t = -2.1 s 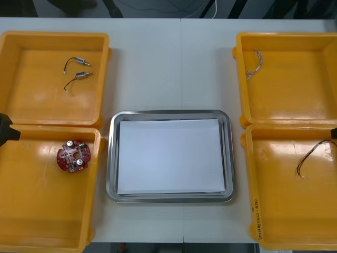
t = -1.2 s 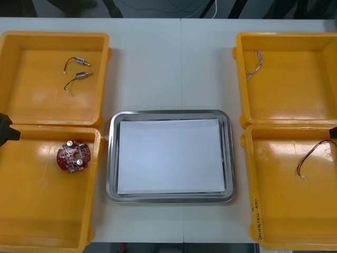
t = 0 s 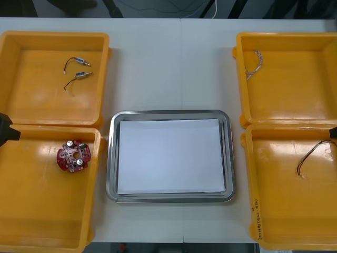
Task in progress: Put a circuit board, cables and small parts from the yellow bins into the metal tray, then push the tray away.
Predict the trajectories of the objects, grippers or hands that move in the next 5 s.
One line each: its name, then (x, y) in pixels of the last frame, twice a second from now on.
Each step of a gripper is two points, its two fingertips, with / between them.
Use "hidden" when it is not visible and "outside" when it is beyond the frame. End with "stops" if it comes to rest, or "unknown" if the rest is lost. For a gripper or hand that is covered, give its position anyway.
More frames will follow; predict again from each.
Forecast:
robot's left gripper: (17, 137)/outside (17, 137)/outside (17, 137)/outside (17, 137)/outside (17, 140)/outside (16, 141)/outside (23, 155)/(6, 148) (41, 154)/(28, 143) (61, 152)/(50, 139) (67, 154)/(57, 139) (74, 159)/(65, 145)
robot's right gripper: (330, 135)/outside (330, 135)/outside (330, 135)/outside (330, 135)/outside (330, 135)/outside (329, 134)/outside (323, 134)/outside (306, 146)/(324, 148) (295, 153)/(312, 155) (297, 162)/(314, 163) (291, 171)/(307, 172)

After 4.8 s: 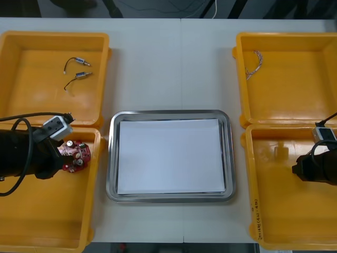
round red circuit board: (74, 156) (74, 156) (74, 156) (74, 156) (74, 156) (74, 155) (72, 155) (56, 164) (36, 175) (24, 184) (28, 189)
multicoloured wire harness: (316, 150) (316, 150) (316, 150) (318, 151) (323, 153) (326, 159) (327, 169) (319, 173) (308, 176) (302, 178) (302, 178)
robot's left gripper: (72, 159)/(63, 144) (78, 163)/(70, 149) (83, 172)/(75, 158) (85, 168)/(77, 155) (88, 168)/(80, 155) (84, 163)/(82, 159) (82, 163)/(80, 159) (65, 159)/(62, 156) (38, 176)/(35, 172) (34, 192)/(30, 188) (38, 194)/(35, 191)
robot's right gripper: (293, 170)/(310, 171) (288, 172)/(304, 174) (297, 175)/(297, 175) (298, 175)/(298, 175) (312, 172)/(312, 172) (320, 177)/(320, 177) (324, 192)/(325, 193) (316, 198)/(317, 199) (308, 198)/(326, 201) (313, 196)/(333, 203) (318, 165)/outside

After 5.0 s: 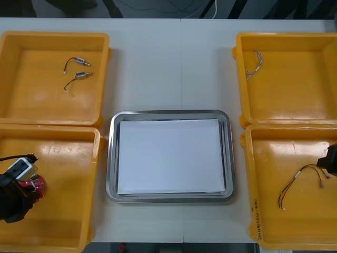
multicoloured wire harness: (302, 178) (302, 178) (302, 178) (302, 178) (302, 178) (302, 178) (302, 178) (302, 178) (302, 178) (302, 178) (318, 177)
robot's left gripper: (38, 194)/(35, 191) (47, 196)/(36, 184) (45, 195)/(34, 184) (20, 178)/(10, 166) (14, 168)/(3, 155) (32, 172)/(23, 159) (43, 175)/(34, 163) (44, 178)/(35, 165) (47, 180)/(38, 168) (46, 181)/(37, 168) (42, 174)/(41, 172)
robot's right gripper: (318, 165)/outside (309, 157)/(327, 167) (297, 161)/(312, 175) (292, 158)/(305, 171) (291, 164)/(304, 177) (289, 169)/(303, 180) (288, 171)/(302, 183) (288, 171)/(302, 183) (288, 170)/(302, 181) (295, 175)/(295, 175) (313, 172)/(313, 172)

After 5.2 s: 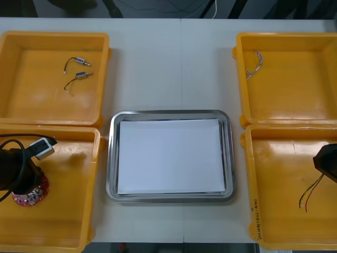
round red circuit board: (30, 188) (23, 189) (7, 181) (29, 173) (52, 165) (75, 157) (112, 158) (129, 164) (137, 173) (137, 177) (137, 177)
multicoloured wire harness: (325, 177) hidden hidden hidden hidden (284, 132) (281, 131) stops
robot's left gripper: (42, 173)/(41, 172) (35, 173)/(34, 172) (20, 165)/(18, 163) (27, 159)/(25, 157) (55, 145)/(53, 143) (87, 139)/(85, 137) (119, 140)/(117, 138) (137, 146)/(135, 144) (145, 156)/(143, 154) (146, 163)/(144, 161) (145, 161)/(143, 160)
robot's right gripper: (323, 170)/(324, 171) outside outside (305, 127)/(306, 127) (285, 122)/(285, 121) (275, 126)/(275, 126) (271, 126)/(272, 126) stops

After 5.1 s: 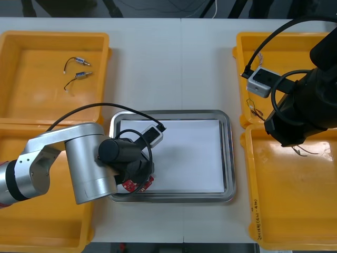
multicoloured wire harness: (279, 132) (279, 132) (265, 135) (244, 138) (217, 145) (206, 158) hidden hidden hidden hidden hidden
robot's left gripper: (145, 161)/(143, 160) (145, 169)/(133, 158) (139, 157)/(125, 147) (111, 129)/(94, 122) (86, 109)/(68, 104) (61, 98)/(43, 95) (50, 92)/(31, 90) (60, 78)/(45, 72) (69, 69)/(55, 63) (84, 69)/(71, 61) (81, 71)/(70, 62)
robot's right gripper: (270, 128)/(270, 127) (270, 128)/(270, 127) (265, 128)/(265, 128) (233, 136)/(233, 136) (214, 141)/(214, 140) (198, 152)/(198, 151) (190, 155)/(190, 155) (193, 168)/(193, 167) (196, 174)/(196, 173) (194, 181)/(194, 163) (201, 179)/(201, 161)

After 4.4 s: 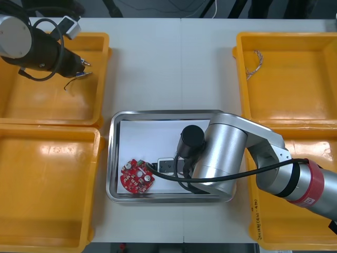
small metal solenoid with black lead: (79, 77) (79, 77) (79, 77) (79, 77) (79, 77) (81, 77) (80, 79) (72, 80) (62, 75) (43, 84) (43, 95)
robot's left gripper: (84, 69)/(71, 62) (79, 72)/(68, 62) (86, 76)/(75, 67) (87, 80)/(76, 72) (92, 80)/(81, 72) (89, 78)/(84, 75) (89, 81)/(86, 79) (72, 81)/(68, 79) (67, 76)/(63, 73) (48, 85)/(43, 84) (46, 98)/(41, 95)
robot's right gripper: (195, 178)/(194, 166) (199, 181)/(199, 163) (202, 158)/(205, 140) (206, 124)/(216, 108) (242, 94)/(260, 86) (276, 69)/(297, 66) (298, 74)/(319, 76) (308, 74)/(328, 78) (302, 69)/(322, 75) (289, 68)/(308, 76) (277, 65)/(294, 73)

